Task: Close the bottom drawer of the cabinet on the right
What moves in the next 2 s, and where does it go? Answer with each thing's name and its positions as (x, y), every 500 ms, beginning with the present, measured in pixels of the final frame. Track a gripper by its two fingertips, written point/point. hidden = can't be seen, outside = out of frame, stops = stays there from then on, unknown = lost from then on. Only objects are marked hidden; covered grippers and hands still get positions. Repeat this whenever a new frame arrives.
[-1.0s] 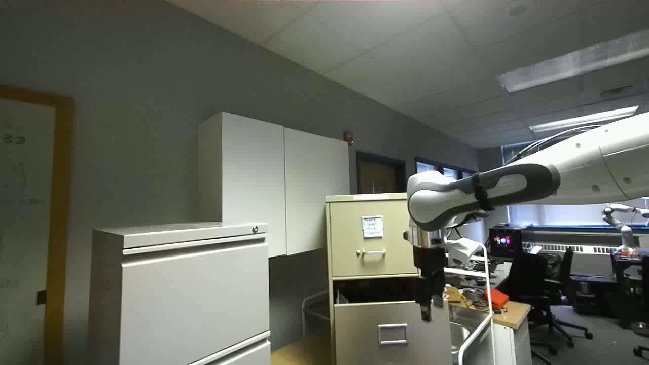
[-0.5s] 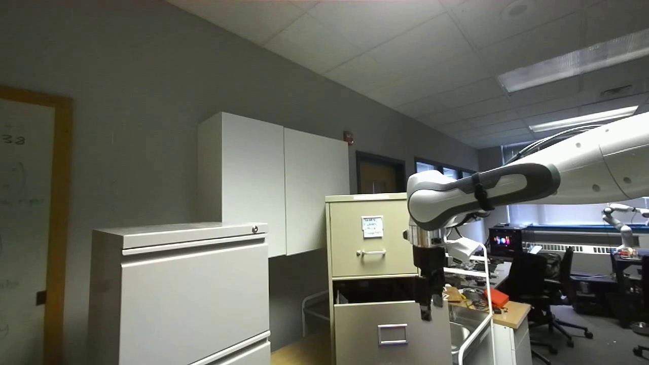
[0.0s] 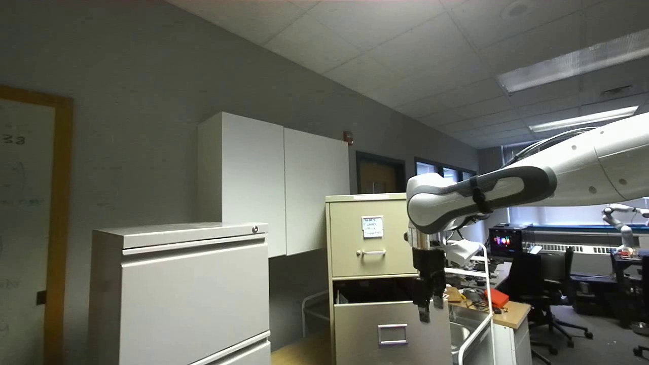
gripper: (439, 309)/(426, 321) (407, 325)/(394, 337) (368, 345)/(366, 350) (360, 345)/(359, 346) (357, 330)/(357, 330)

